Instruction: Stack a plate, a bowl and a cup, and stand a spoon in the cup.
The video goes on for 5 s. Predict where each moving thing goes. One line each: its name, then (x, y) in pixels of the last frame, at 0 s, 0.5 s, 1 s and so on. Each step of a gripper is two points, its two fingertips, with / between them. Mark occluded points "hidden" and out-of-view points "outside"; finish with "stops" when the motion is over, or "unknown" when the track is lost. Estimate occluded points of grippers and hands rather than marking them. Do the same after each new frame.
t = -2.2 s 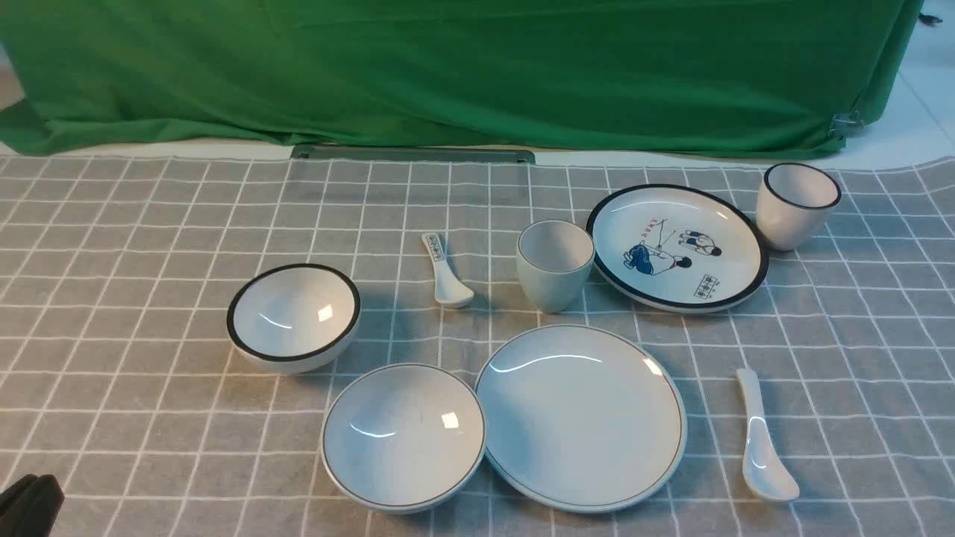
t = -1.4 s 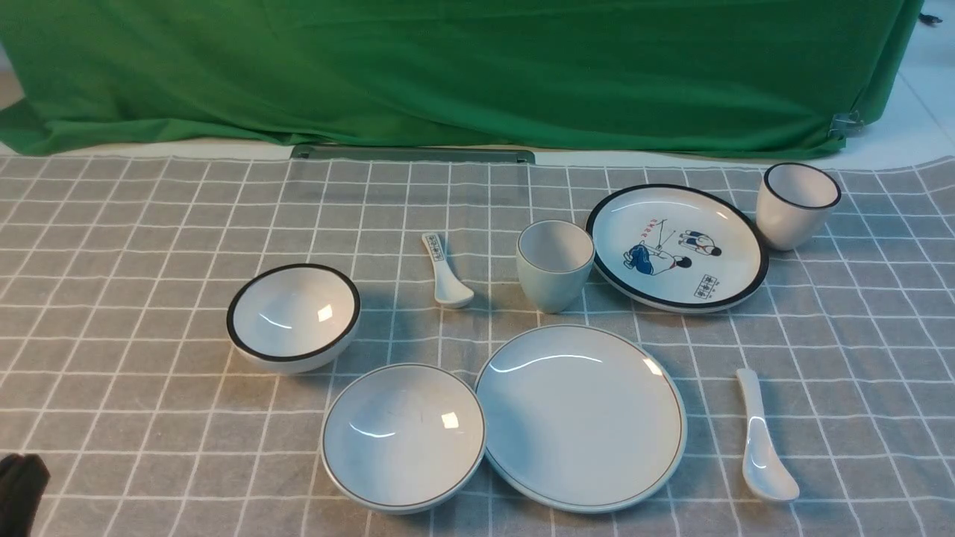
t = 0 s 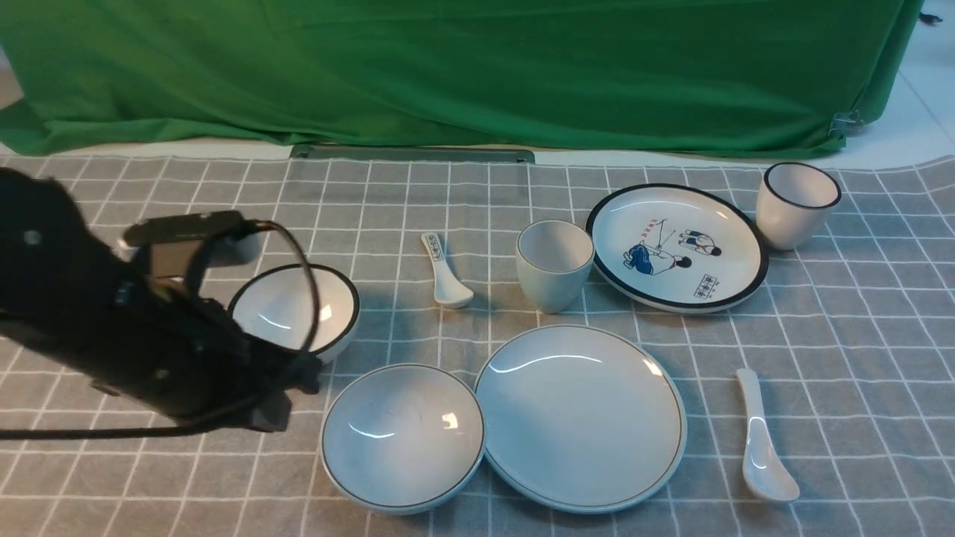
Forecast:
pale bowl with thin rim: (403, 439) (403, 439) (395, 434) (514, 378) (588, 376) (584, 393) stops
pale cup with thin rim: (554, 265) (554, 265) (554, 265) (554, 265) (554, 265) (554, 265) (554, 265) (551, 267) (571, 308) (607, 373) (586, 359)
robot's left gripper: (270, 406)/(270, 406) (310, 408)/(337, 411) (330, 425)/(343, 428) (422, 308)/(425, 309) (529, 353)/(531, 354) (518, 360)/(535, 365) (501, 198)/(541, 203) (506, 247)/(541, 251) (529, 167)/(533, 168) (576, 332)/(580, 333) (556, 323)/(560, 324)
robot's right gripper: outside (851, 482)/(854, 480) (832, 445)/(835, 443) outside outside outside outside outside outside outside outside

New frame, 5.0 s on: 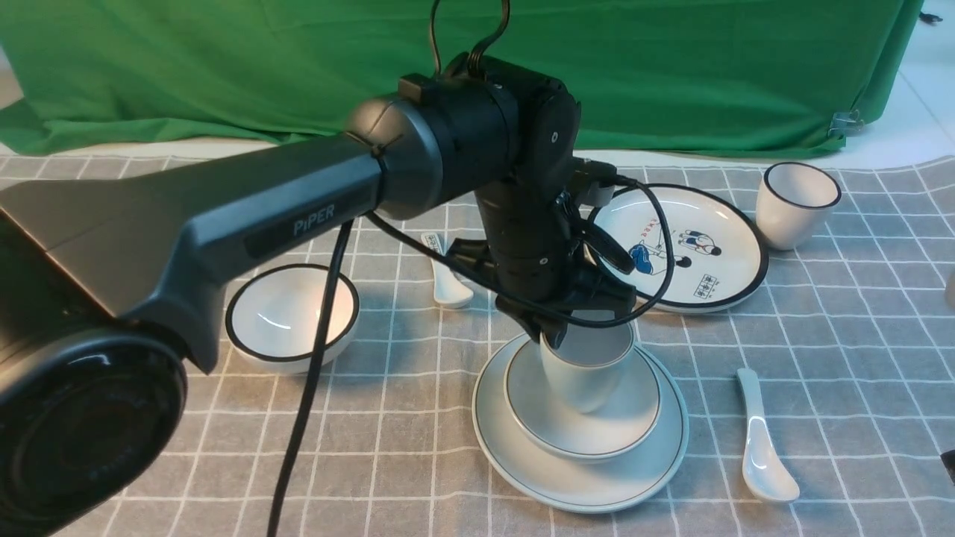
large plain white spoon: (764, 442) (764, 442) (764, 442) (764, 442) (764, 442) (764, 442) (767, 442) (781, 436) (727, 325) (618, 274) (589, 309)
robot's left gripper: (556, 323)/(560, 324) (542, 325)/(566, 336) (553, 334)/(560, 337) (554, 340)/(558, 342) (542, 330)/(571, 344) (530, 168)/(532, 169) (417, 274)/(418, 275) (334, 366)/(335, 367) (329, 353)/(330, 354) (344, 331)/(345, 331) (338, 325)/(339, 325)
robot's right gripper: outside outside outside outside outside (861, 399)/(865, 398) (750, 386)/(793, 381) (728, 402)/(743, 399) (713, 192)/(734, 186) (580, 200)/(601, 190) (562, 250)/(583, 240)

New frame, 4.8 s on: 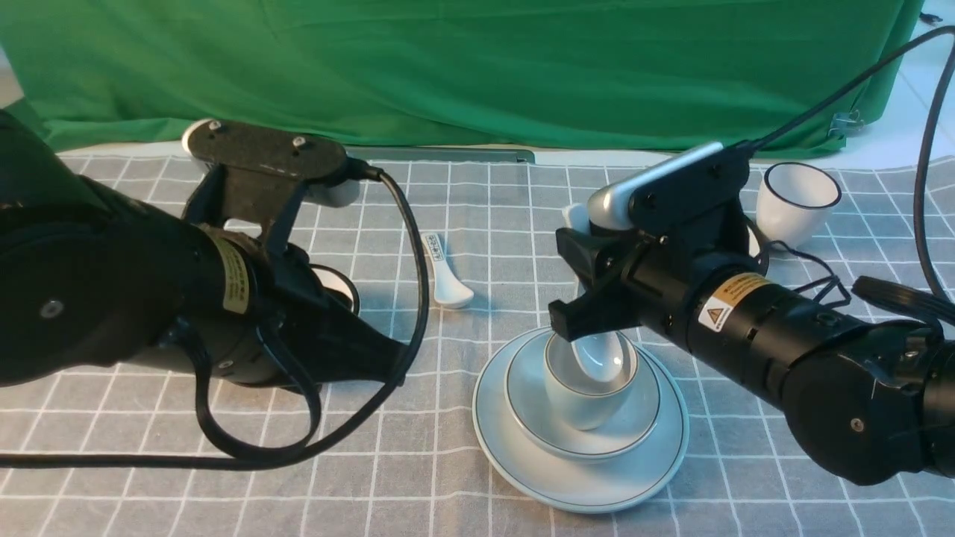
large plain white spoon: (592, 301) (584, 320) (577, 336) stops
robot's left gripper: (341, 327)/(342, 328) (337, 323)/(338, 324) (335, 326)/(336, 326) (181, 256)/(183, 257) (20, 349)/(22, 350) (85, 332)/(86, 332) (90, 333)/(92, 333) (62, 409)/(64, 410) (30, 486)/(32, 486) stops
robot's right gripper: (565, 236)/(585, 227) (561, 262)/(582, 251) (558, 302)/(586, 286) (780, 226)/(790, 220) outside outside outside outside outside stops

